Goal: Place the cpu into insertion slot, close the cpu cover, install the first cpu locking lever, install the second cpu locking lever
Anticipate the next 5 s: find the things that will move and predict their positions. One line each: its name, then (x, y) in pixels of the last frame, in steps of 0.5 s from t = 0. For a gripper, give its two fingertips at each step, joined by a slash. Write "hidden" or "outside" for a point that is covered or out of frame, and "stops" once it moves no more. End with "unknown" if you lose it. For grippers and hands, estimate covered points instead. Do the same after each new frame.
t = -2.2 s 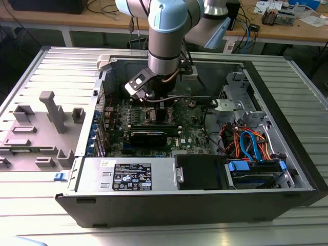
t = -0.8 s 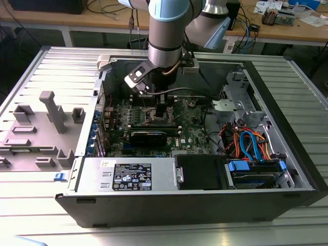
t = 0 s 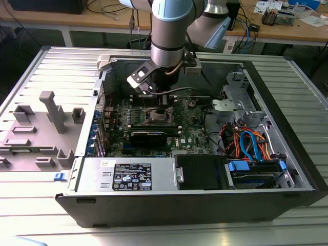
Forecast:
gripper: (160, 113)/(160, 113) (161, 113)/(161, 113) (161, 111)/(161, 111) (161, 109)/(161, 108) (161, 107)/(161, 107) (161, 106)/(161, 105) (161, 104)/(161, 104) (162, 102)/(162, 102) (162, 100)/(162, 100) stops

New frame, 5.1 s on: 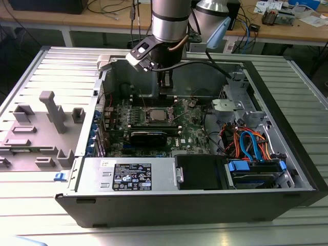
gripper: (162, 99)/(162, 99) (162, 99)/(162, 99) (163, 100)/(163, 100) (167, 100)/(167, 100) (170, 100)/(170, 100) (177, 101)/(177, 101) (184, 102)/(184, 102) (191, 104)/(191, 103) (195, 105)/(195, 104) (195, 106)/(195, 106) (189, 107)/(189, 106)

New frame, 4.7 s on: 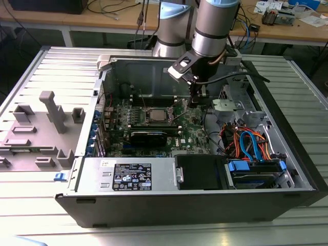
metal CPU socket cover: (178, 109) (175, 108) (171, 107) (162, 108) (158, 114) stops
gripper: (193, 107)/(193, 106) (186, 107)/(186, 106) (179, 106)/(179, 106) (173, 107)/(173, 107) (163, 109)/(163, 109) (159, 111)/(159, 111) (157, 113)/(157, 113) (154, 114)/(154, 114) stops

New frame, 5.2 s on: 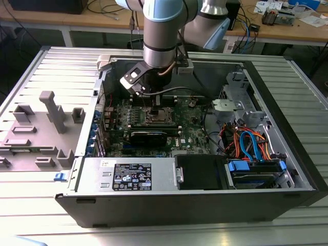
gripper: (154, 114)/(154, 114) (158, 113)/(158, 113) (158, 109)/(158, 109) (158, 107)/(158, 107) stops

